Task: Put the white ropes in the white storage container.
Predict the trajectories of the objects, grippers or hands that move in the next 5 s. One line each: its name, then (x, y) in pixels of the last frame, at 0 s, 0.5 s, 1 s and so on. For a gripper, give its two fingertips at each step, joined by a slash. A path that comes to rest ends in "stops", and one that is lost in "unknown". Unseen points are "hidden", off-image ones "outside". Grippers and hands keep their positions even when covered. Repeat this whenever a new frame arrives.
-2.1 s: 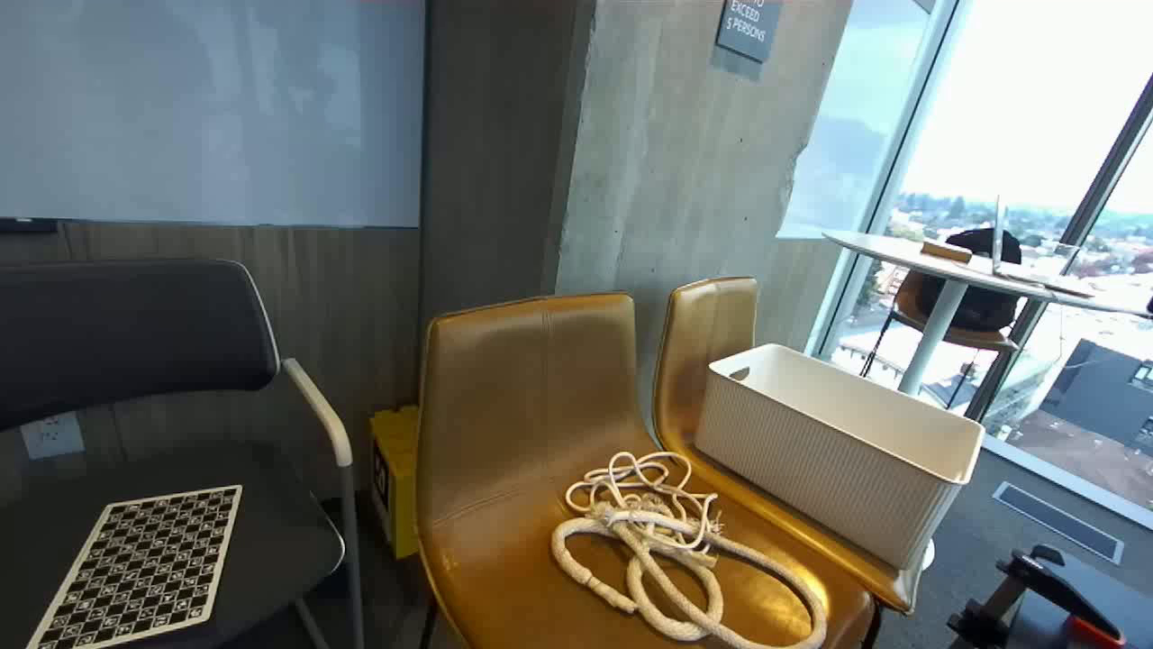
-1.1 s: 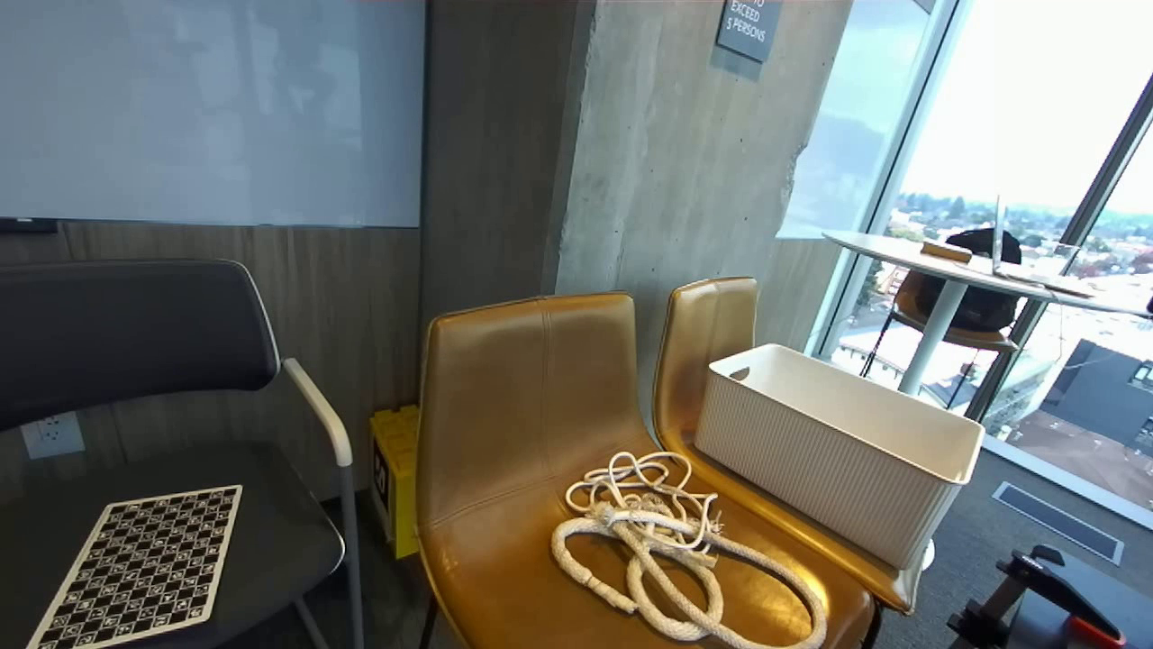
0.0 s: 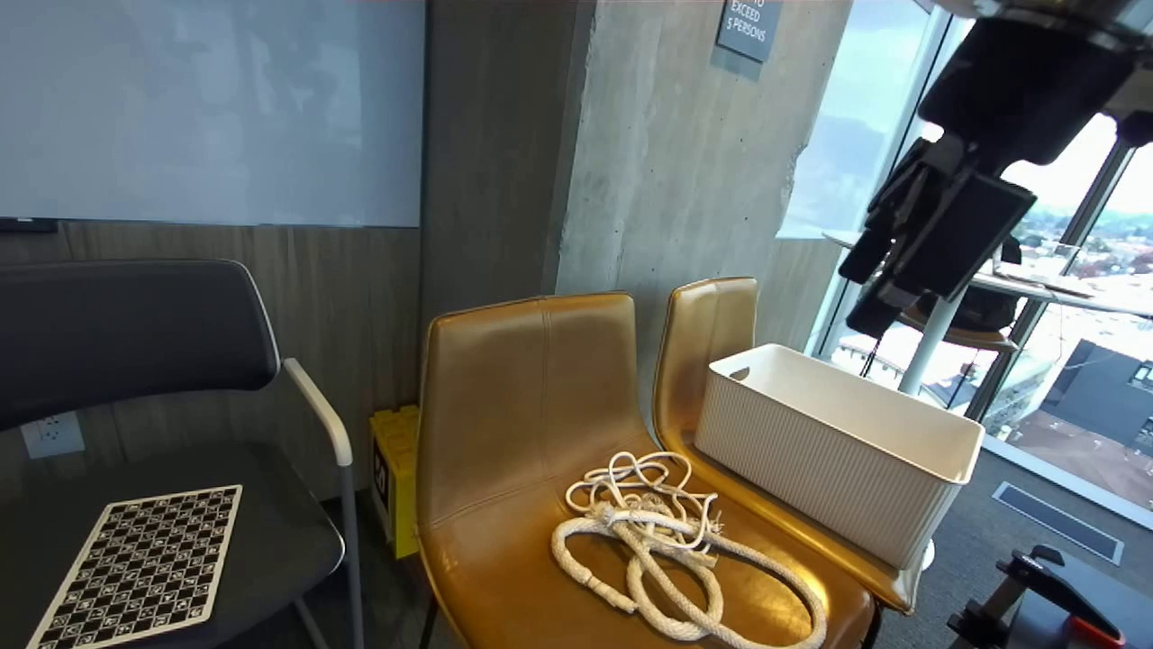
thick white rope: (681, 579) (681, 579) (681, 579) (681, 579) (681, 579) (685, 571) (688, 559) (676, 541) (649, 511) (650, 441) (709, 292)
thin white rope: (643, 498) (643, 498) (643, 498) (643, 498) (643, 498) (646, 492) (649, 484) (648, 472) (643, 453) (656, 399) (707, 276)
gripper: (850, 277)/(861, 326) (741, 301)/(730, 341) (710, 373)/(697, 414) (699, 456)/(687, 501) (674, 491)/(661, 538) (664, 502)/(651, 545) (669, 505)/(664, 522) (658, 496)/(658, 496) (643, 427)/(643, 427) (669, 277)/(669, 277) (764, 76)/(764, 76)

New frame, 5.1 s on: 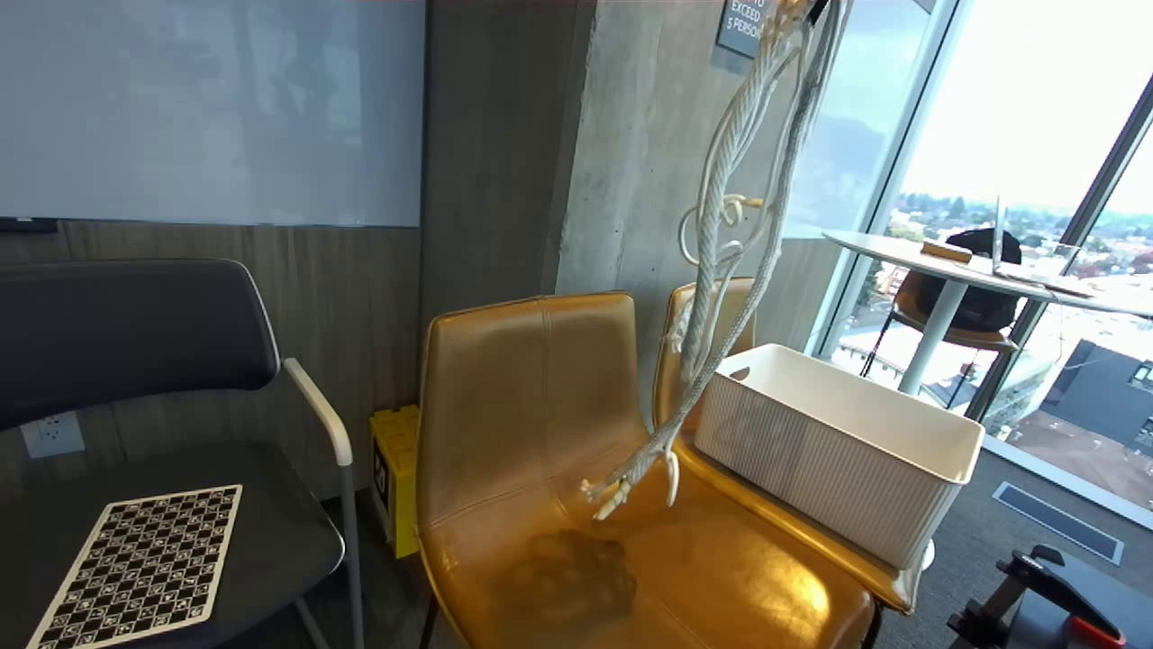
thick white rope: (724, 252) (856, 171) (868, 203) (872, 243) (880, 322) (879, 395) (866, 428) (861, 443) hidden hidden hidden
thin white rope: (721, 243) (852, 167) (864, 203) (867, 247) (879, 317) (873, 391) (853, 424) (849, 440) hidden hidden hidden
gripper: (804, 27)/(804, 27) outside outside (946, 54)/(946, 54) (913, 209)/(913, 209) (896, 331)/(896, 331) (838, 366)/(838, 366) (847, 393)/(844, 397) (859, 323)/(843, 338) (866, 310)/(847, 330) (866, 311)/(847, 330)

